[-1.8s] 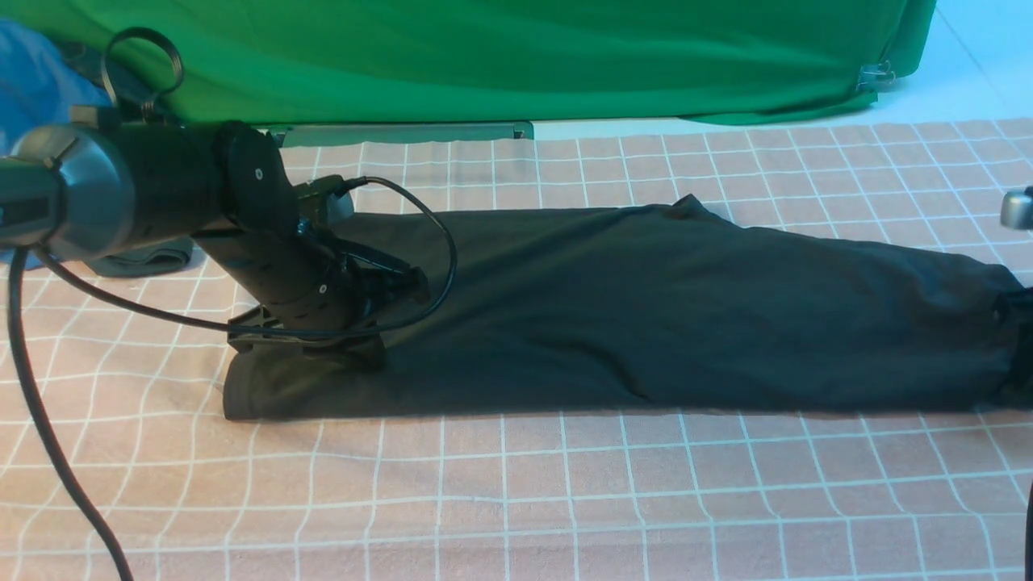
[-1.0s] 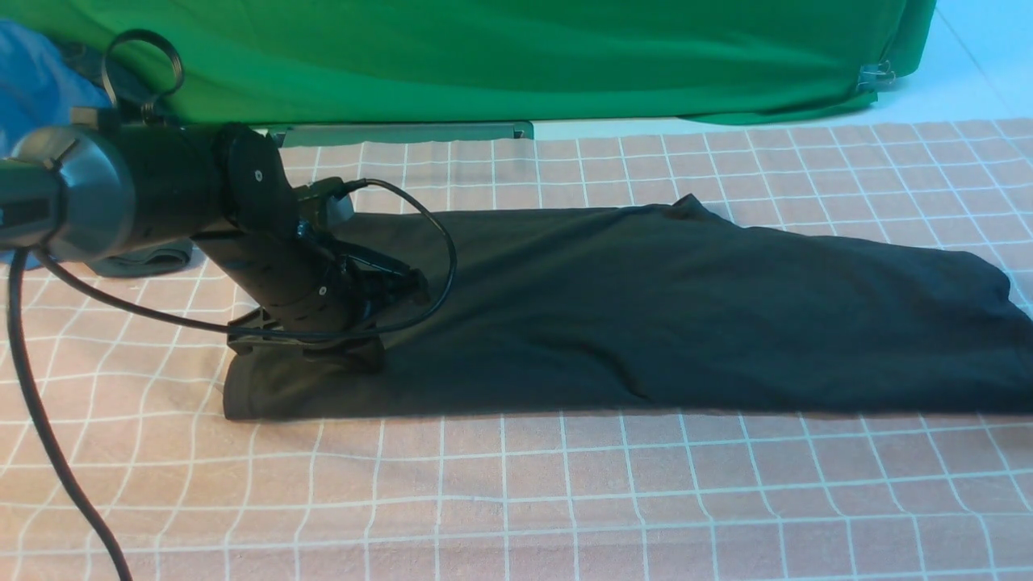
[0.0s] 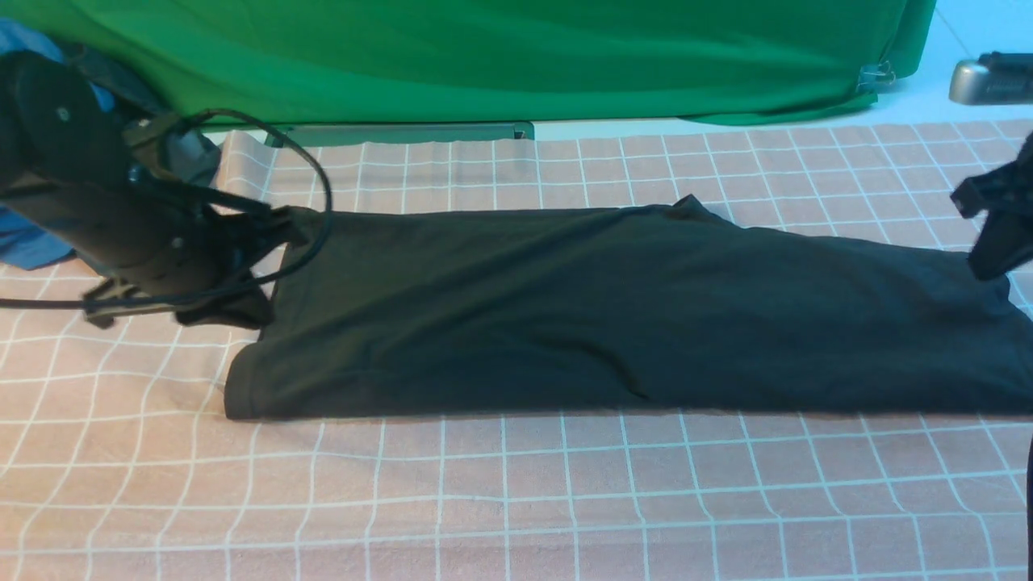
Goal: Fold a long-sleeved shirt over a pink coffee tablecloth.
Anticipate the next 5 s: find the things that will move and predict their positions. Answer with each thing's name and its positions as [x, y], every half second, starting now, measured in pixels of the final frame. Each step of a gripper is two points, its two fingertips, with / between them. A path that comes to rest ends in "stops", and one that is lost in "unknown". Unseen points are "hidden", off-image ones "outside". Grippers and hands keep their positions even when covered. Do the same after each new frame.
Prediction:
dark long-sleeved shirt: [621, 315] [621, 315] [621, 315] [621, 315] [621, 315] [660, 305] [610, 287] [521, 292] [503, 308] [492, 318] [489, 317]
robot's left gripper: [262, 311]/[263, 310] [327, 371]/[329, 371] [295, 368]/[296, 368] [258, 288]/[259, 287] [256, 296]/[257, 295] [254, 304]/[255, 303] [271, 298]/[273, 298] [215, 219]/[216, 218] [166, 222]/[168, 221] [166, 238]/[168, 237] [274, 242]/[276, 241]
robot's right gripper: [976, 267]/[981, 267] [864, 298]/[868, 297] [998, 329]/[1006, 329] [1003, 322]/outside [967, 340]/[1004, 342] outside [835, 68]/[850, 70] [509, 73]/[524, 76] [359, 206]/[374, 208] [305, 228]/[362, 239] [599, 134]/[603, 134]

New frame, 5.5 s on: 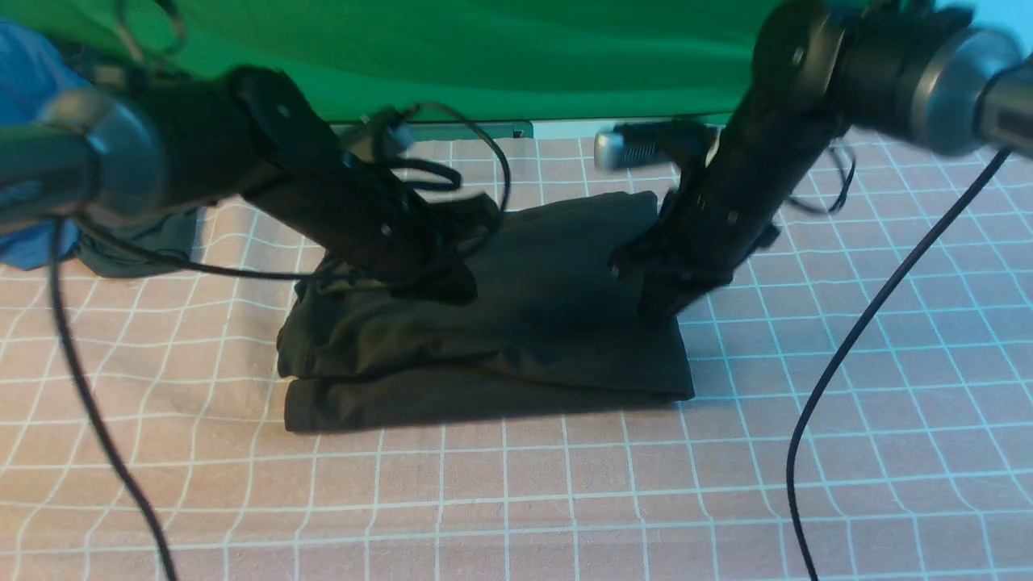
robot's left gripper: [466, 287]/[468, 286] [432, 377]/[434, 377] [375, 314]/[377, 314] [293, 357]/[295, 357] [353, 293]/[354, 292] [431, 411]/[433, 411] [355, 187]/[356, 186] [353, 250]/[364, 248] [331, 261]/[378, 262] [353, 280]/[355, 280] [337, 214]/[340, 214]
robot's right gripper: [643, 311]/[647, 310] [628, 378]/[632, 377] [626, 314]/[630, 313] [554, 363]/[558, 362] [554, 331]/[557, 329] [614, 334]/[618, 332] [595, 215]/[598, 213] [613, 209]/[616, 207] [613, 211]/[616, 209] [612, 210]/[616, 208] [608, 201]/[611, 200]

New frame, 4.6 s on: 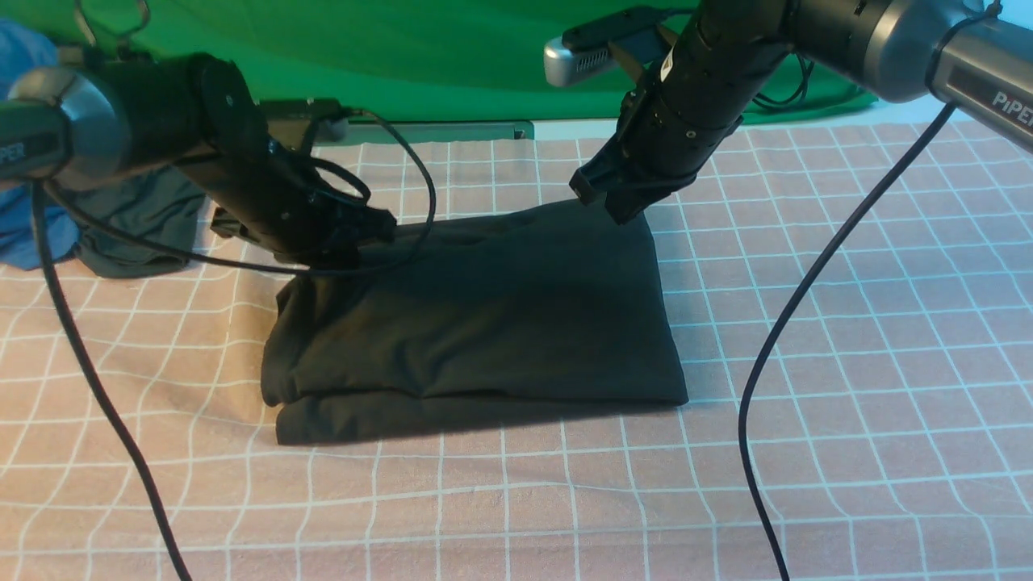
dark long-sleeved shirt: [481, 321] [478, 318] [481, 321] [481, 321] [481, 321] [481, 321] [481, 321] [506, 338] [523, 349] stops
robot's left gripper: [350, 265]/[353, 265] [335, 215]/[337, 215] [323, 205]/[344, 205] [359, 355]/[360, 355] [318, 341]/[320, 340] [313, 391]/[314, 391] [291, 417]/[293, 417] [240, 382]/[241, 382] [212, 436]/[214, 436] [116, 382]/[118, 382] [80, 299]/[82, 298]
robot's right gripper: [611, 208]/[615, 207] [607, 200]/[611, 198] [609, 202]/[613, 200] [668, 238]/[672, 236] [713, 298]/[717, 296] [646, 334]/[690, 319] [648, 384]/[681, 374] [692, 408]/[701, 405] [702, 423]/[728, 411] [977, 9]/[984, 6] outside

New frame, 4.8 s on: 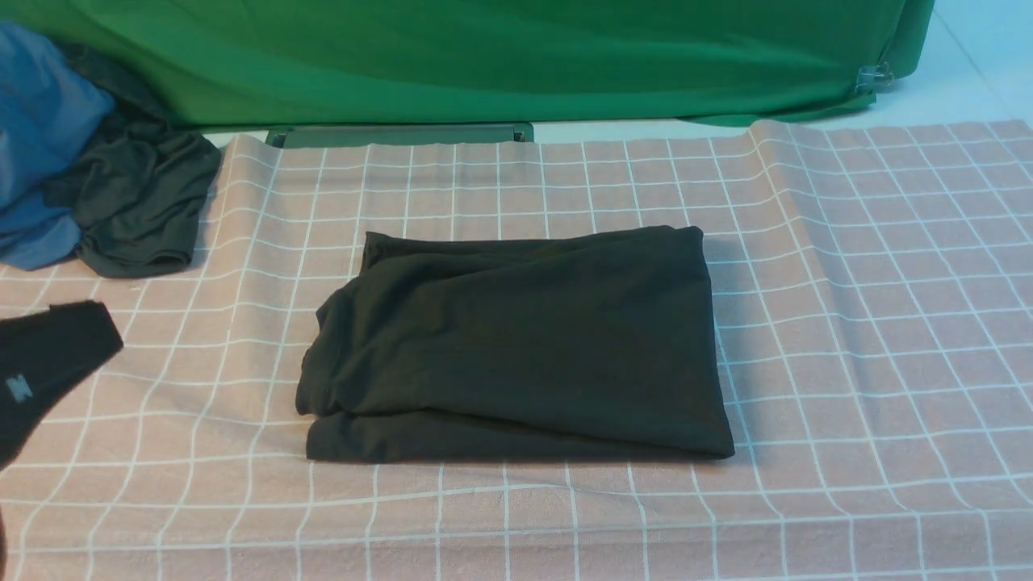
robot's left gripper: [89, 328]/[91, 327] [71, 284]/[73, 283] [69, 283]/[71, 283] outside [68, 497]/[70, 496] stops

